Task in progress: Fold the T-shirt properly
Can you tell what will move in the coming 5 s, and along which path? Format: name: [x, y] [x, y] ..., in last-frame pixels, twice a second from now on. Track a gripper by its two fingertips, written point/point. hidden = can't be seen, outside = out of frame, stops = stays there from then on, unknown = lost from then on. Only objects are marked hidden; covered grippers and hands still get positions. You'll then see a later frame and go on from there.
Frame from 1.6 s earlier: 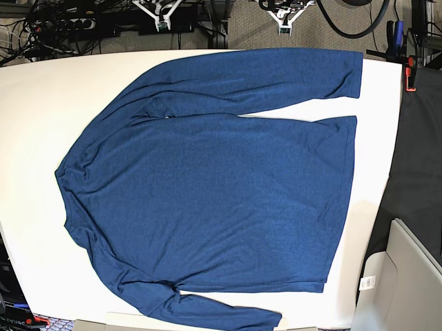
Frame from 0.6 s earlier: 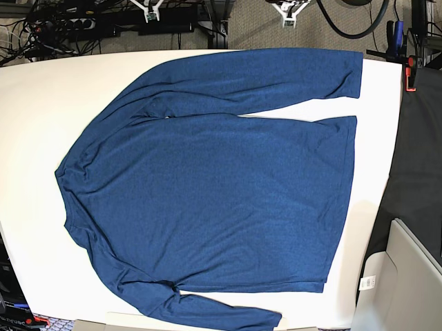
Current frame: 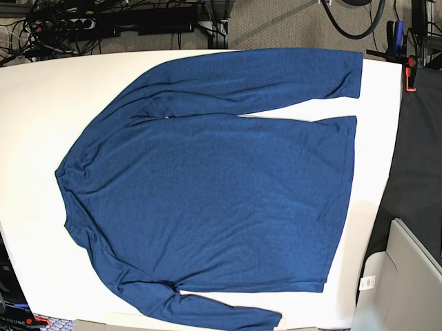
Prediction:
robot's left gripper: outside outside [358, 27]/[357, 27] [361, 66]/[358, 66] [366, 86]/[349, 88] [363, 79]/[346, 82] [355, 76]/[343, 79] [342, 77]/[341, 77] stops
robot's right gripper: outside outside [88, 22]/[87, 22] [88, 48]/[87, 48] [92, 77]/[76, 80] [91, 87]/[75, 90] [89, 88]/[73, 91] [100, 92]/[84, 93] [121, 98]/[101, 95] [121, 112]/[103, 104] [123, 113]/[120, 111]

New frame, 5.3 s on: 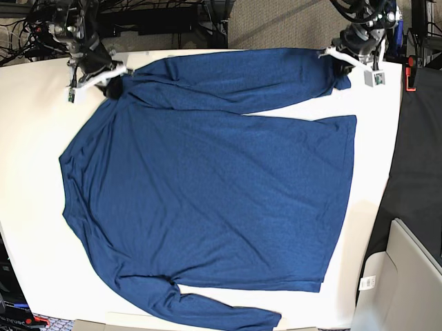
blue long-sleeved T-shirt: [209, 181] [204, 174] [201, 197] [200, 205] [200, 205] [200, 205] [203, 197] [208, 183] [211, 182] [213, 199] [213, 204]
robot's left gripper: [340, 71]/[339, 71] [350, 90]/[349, 90] [352, 154]/[350, 154] [328, 147]/[326, 148] [351, 121]/[335, 127] [337, 121]/[323, 129] [319, 127]/[318, 127] [356, 99]/[355, 100] [375, 82]/[374, 82] [369, 138]/[368, 138] [354, 156]/[353, 157]
robot's right gripper: [121, 92]/[120, 92] [111, 102]/[109, 102] [96, 149]/[95, 148] [104, 159]/[103, 159] [104, 150]/[103, 150] [104, 150]/[102, 150] [103, 149]/[102, 149] [105, 116]/[104, 116] [115, 93]/[114, 92] [104, 160]/[103, 160] [110, 186]/[109, 185]

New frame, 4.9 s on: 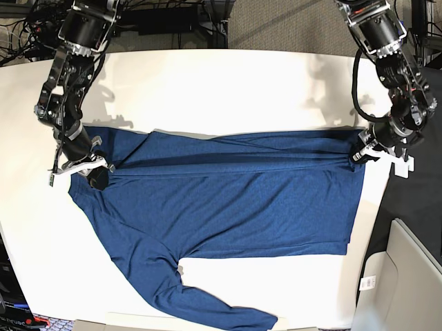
blue long-sleeved T-shirt: [213, 204] [213, 203] [213, 203] [213, 203] [213, 203] [213, 203] [213, 203] [213, 203] [213, 203] [215, 200] [222, 186]
robot's left gripper: [355, 157]/[354, 158] [356, 150]/[352, 154] [365, 132]/[359, 136] [352, 135]/[346, 140] [362, 128]/[355, 135] [352, 138]/[345, 146] [338, 144]/[338, 145] [344, 147]/[343, 148] [344, 147]/[343, 148] [347, 137]/[346, 137] [360, 115]/[359, 116]
robot's right gripper: [107, 184]/[106, 183] [114, 185]/[107, 181] [105, 151]/[93, 148] [98, 138]/[86, 135] [98, 136]/[87, 133] [99, 136]/[87, 133] [100, 128]/[88, 125] [92, 134]/[83, 128] [97, 152]/[93, 147] [100, 127]/[99, 127] [100, 108]/[99, 108]

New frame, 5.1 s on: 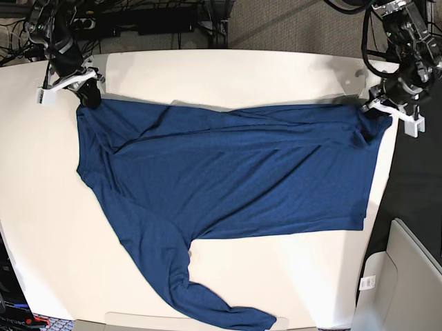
blue long-sleeved T-shirt: [224, 183] [216, 154] stops
robot's left gripper: [367, 114]/[367, 115] [365, 84]/[364, 85] [369, 83]/[365, 85] [400, 105]/[392, 110] [377, 169]/[371, 175] [369, 191]/[359, 197] [375, 194]/[366, 202] [361, 197]/[350, 204] [349, 196]/[347, 197] [342, 202]/[341, 202] [340, 197]/[339, 198]
robot's right gripper: [101, 103]/[100, 103] [78, 82]/[77, 82] [79, 78]/[72, 75] [66, 88]/[59, 84] [76, 167]/[65, 166] [82, 212]/[72, 210] [83, 220]/[72, 218] [85, 220]/[75, 218] [90, 216]/[80, 214] [106, 224]/[90, 220] [130, 215]/[114, 213]

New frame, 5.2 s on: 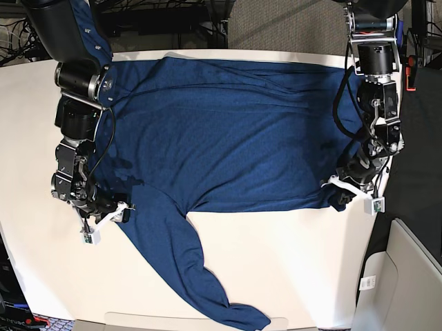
blue long-sleeved T-shirt: [215, 152] [215, 152] [216, 150] [215, 146] [208, 135] [202, 126] stops
robot's left gripper: [341, 200]/[340, 201] [340, 199]/[339, 199] [340, 199]/[339, 199] [366, 193]/[365, 193] [372, 167]/[371, 167] [375, 142]/[374, 142] [373, 130]/[365, 132] [384, 136]/[371, 140] stops
robot's right gripper: [130, 213]/[113, 212] [120, 208]/[104, 207] [130, 206]/[129, 206] [126, 191]/[125, 192] [96, 156]/[95, 156] [78, 134]/[77, 134] [76, 138]/[75, 138] [81, 146]/[77, 147] [71, 189]/[64, 188] [134, 239]/[126, 237] [127, 239]/[119, 237]

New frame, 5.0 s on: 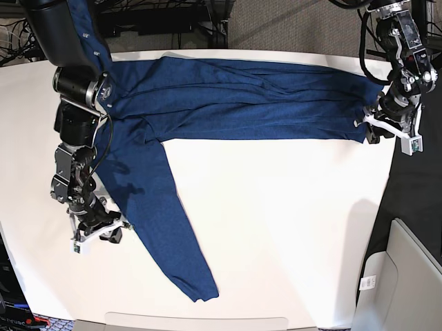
blue long-sleeved T-shirt: [200, 125] [200, 125] [200, 125] [201, 123] [206, 116] [210, 112] [211, 110] stops
robot's right gripper: [127, 239]/[119, 237] [132, 220]/[124, 217] [141, 215]/[133, 213] [145, 206]/[144, 206] [213, 174]/[212, 174] [256, 107]/[256, 108] [246, 83]/[245, 83] [223, 134]/[210, 149] [207, 172]/[191, 183] [220, 174]/[205, 184] [219, 171]/[218, 172]

